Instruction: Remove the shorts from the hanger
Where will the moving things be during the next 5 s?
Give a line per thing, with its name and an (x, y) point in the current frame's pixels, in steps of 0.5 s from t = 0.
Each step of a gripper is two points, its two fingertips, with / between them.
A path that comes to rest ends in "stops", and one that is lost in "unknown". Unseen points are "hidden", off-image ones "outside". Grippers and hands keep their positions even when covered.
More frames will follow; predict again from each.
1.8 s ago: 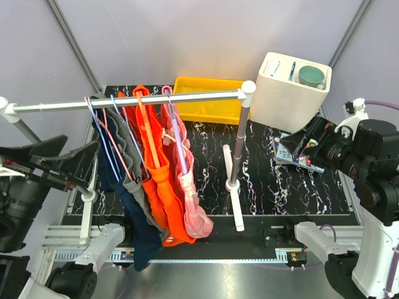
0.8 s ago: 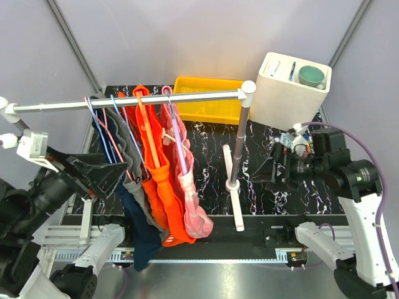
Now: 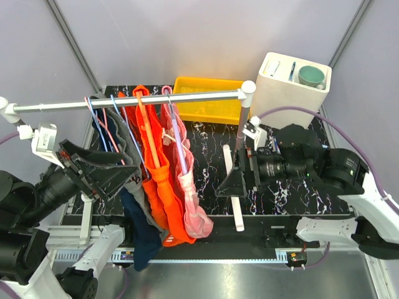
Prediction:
purple hanger: (176, 132) (176, 132) (177, 132) (177, 131) (177, 131) (178, 131) (179, 130) (179, 128) (178, 126) (183, 126) (194, 134)
robot's left gripper: (124, 152)/(138, 162) (124, 127)/(136, 131) (152, 131)/(160, 137) (161, 127)/(171, 131) (174, 130)/(189, 132) (168, 126)/(184, 125) (175, 131)/(191, 129) (183, 135)/(190, 134) (182, 135)/(185, 135) (186, 129)/(188, 130) (199, 144)/(201, 145)
robot's right gripper: (216, 191)/(231, 187) (211, 168)/(229, 166) (208, 162)/(229, 159) (209, 160)/(231, 156) (216, 159)/(237, 155) (219, 163)/(240, 158) (213, 161)/(232, 155) (225, 159)/(244, 154) (229, 160)/(248, 156) (235, 159)/(254, 156) (241, 164)/(261, 161)

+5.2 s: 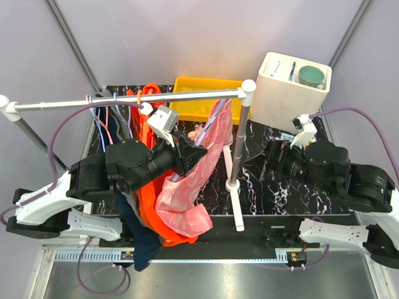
pink shorts: (193, 176) (197, 181) (198, 182) (199, 181) (199, 180) stops
purple hanger: (199, 138) (203, 145) (205, 144) (205, 141) (204, 142) (204, 142) (205, 142) (207, 141) (208, 141) (208, 142) (209, 145)
orange shorts with white drawstring: (156, 171) (156, 168) (156, 162) (156, 158) stops
orange hanger: (146, 127) (146, 125) (146, 119) (146, 114) (143, 112) stops
robot's left gripper: (203, 147)/(205, 148) (202, 151)/(204, 151) (208, 149)/(210, 150) (209, 145)/(211, 145) (205, 149)/(207, 149) (208, 148)/(210, 148) (211, 149)/(213, 149) (213, 149)/(214, 150) (212, 149)/(213, 149) (215, 151)/(216, 151) (214, 153)/(216, 153)
robot's right gripper: (242, 163)/(263, 162) (253, 155)/(276, 162) (256, 135)/(278, 148) (236, 112)/(251, 126) (227, 117)/(236, 125) (225, 117)/(232, 122) (220, 119)/(226, 124) (216, 117)/(223, 126) (213, 118)/(220, 127) (219, 118)/(224, 123) (229, 121)/(229, 121)

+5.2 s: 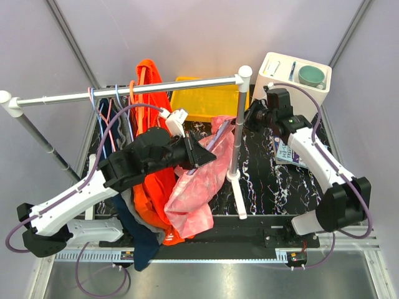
purple hanger: (209, 146) (204, 149) (201, 147) (203, 137) (206, 128) (202, 123) (203, 116) (197, 116) (190, 119) (190, 120) (191, 122)
orange shorts with white drawstring: (157, 154) (160, 152) (162, 151) (164, 150) (166, 149) (167, 147) (171, 145) (169, 145) (165, 145) (164, 142) (164, 138)
orange hanger: (140, 111) (141, 111) (141, 110) (145, 109) (152, 107) (153, 107) (155, 106) (152, 105) (146, 103) (146, 100) (146, 97)
robot's left gripper: (213, 157)/(215, 156) (205, 160)/(206, 160) (204, 156)/(205, 156) (208, 148)/(209, 148) (214, 134)/(215, 134) (207, 131)/(208, 131) (211, 124)/(212, 125) (199, 125)/(201, 125) (196, 122)/(198, 122) stops
robot's right gripper: (234, 123)/(234, 123) (232, 129)/(232, 129) (233, 135)/(233, 135) (232, 132)/(232, 132) (225, 126)/(225, 126) (228, 125)/(228, 125) (224, 120)/(224, 120) (221, 115)/(233, 124) (239, 146)/(255, 160) (213, 194)/(229, 195) (208, 181)/(223, 170)

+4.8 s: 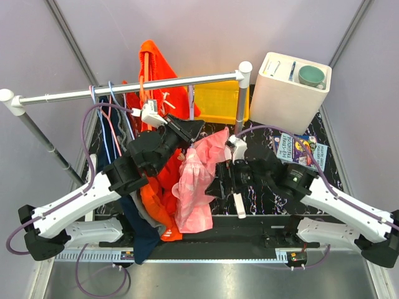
pink shorts: (200, 179) (200, 179) (200, 179) (202, 182) (207, 189) (207, 181) stops
purple hanger: (191, 121) (191, 123) (193, 125) (194, 128) (193, 133) (193, 140) (189, 149) (193, 143) (203, 130) (207, 125) (209, 124)
orange shorts with white drawstring: (165, 138) (163, 138) (164, 138) (165, 138) (165, 138) (167, 141) (168, 145) (168, 151) (170, 151) (174, 151) (174, 150)
orange hanger: (146, 97) (145, 97) (146, 97) (147, 97) (147, 97) (149, 99) (149, 102) (149, 109) (159, 110) (166, 109) (168, 109)
robot's left gripper: (200, 122)/(201, 121) (200, 122)/(201, 122) (202, 125)/(203, 124) (203, 125)/(204, 124) (203, 124)/(204, 124) (203, 131)/(204, 131) (200, 139)/(201, 138) (207, 135)/(208, 135) (217, 118)/(218, 118) (220, 113)/(221, 112) (221, 114)/(223, 113)
robot's right gripper: (206, 191)/(222, 184) (197, 189)/(211, 174) (202, 180)/(202, 180) (214, 199)/(214, 199) (226, 198)/(226, 198) (218, 154)/(223, 152) (216, 155)/(237, 148) (230, 152)/(252, 147) (236, 154)/(258, 149) (238, 154)/(261, 151) (250, 150)/(273, 153)

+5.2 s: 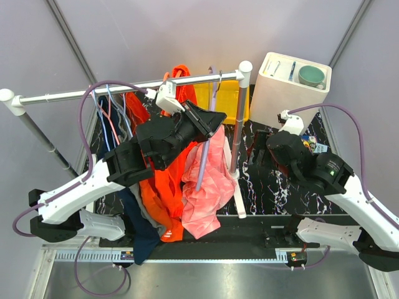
pink shorts: (206, 182) (206, 182) (206, 182) (206, 182) (205, 182) (208, 183) (215, 185) (247, 172) (259, 131) (251, 94) (245, 79)
purple hanger: (209, 125) (213, 128) (219, 121) (220, 129) (214, 125) (211, 129) (208, 125) (205, 127) (204, 122) (207, 123) (212, 128)
robot's left gripper: (221, 114)/(222, 113) (219, 117)/(226, 114) (212, 134)/(228, 129) (202, 134)/(215, 135) (194, 128)/(202, 135) (170, 117)/(177, 127) (161, 117)/(171, 124) (154, 119)/(162, 124) (151, 120)/(160, 126) (144, 124)/(161, 135) (126, 123)/(146, 135)
robot's right gripper: (248, 151)/(271, 154) (246, 152)/(269, 154) (241, 149)/(264, 154) (219, 189)/(236, 191) (210, 196)/(228, 193) (209, 197)/(221, 196) (237, 184)/(237, 184) (273, 153)/(273, 153) (270, 95)/(270, 95) (261, 59)/(261, 59) (248, 43)/(248, 43)

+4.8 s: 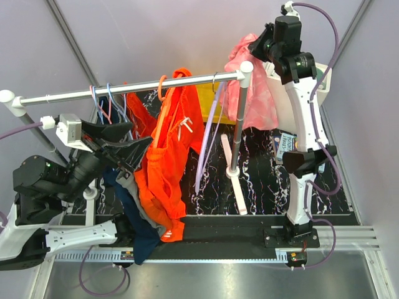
pink shorts: (251, 88) (237, 67) (228, 66) (226, 79) (224, 92) stops
purple hanger: (209, 131) (216, 123) (221, 130) (218, 125) (218, 128) (213, 126) (214, 129) (213, 127) (209, 127) (204, 128) (203, 126)
orange hanger: (164, 112) (164, 112) (164, 112) (163, 112) (164, 112) (164, 112) (164, 112) (164, 112) (167, 111) (172, 110) (167, 106)
robot's left gripper: (133, 124)/(152, 136) (125, 120)/(149, 132) (131, 112)/(160, 124) (126, 112)/(155, 121) (130, 112)/(160, 115) (132, 126)/(157, 132) (132, 131)/(157, 137) (143, 122)/(167, 128) (158, 118)/(172, 122) (170, 120)/(172, 120) (163, 116)/(165, 117)
robot's right gripper: (251, 47)/(251, 47) (242, 23)/(242, 23) (236, 13)/(236, 13) (230, 48)/(230, 48) (226, 74)/(226, 74) (216, 78)/(230, 86) (226, 87)/(245, 97) (238, 114)/(258, 124) (238, 125)/(258, 133) stops

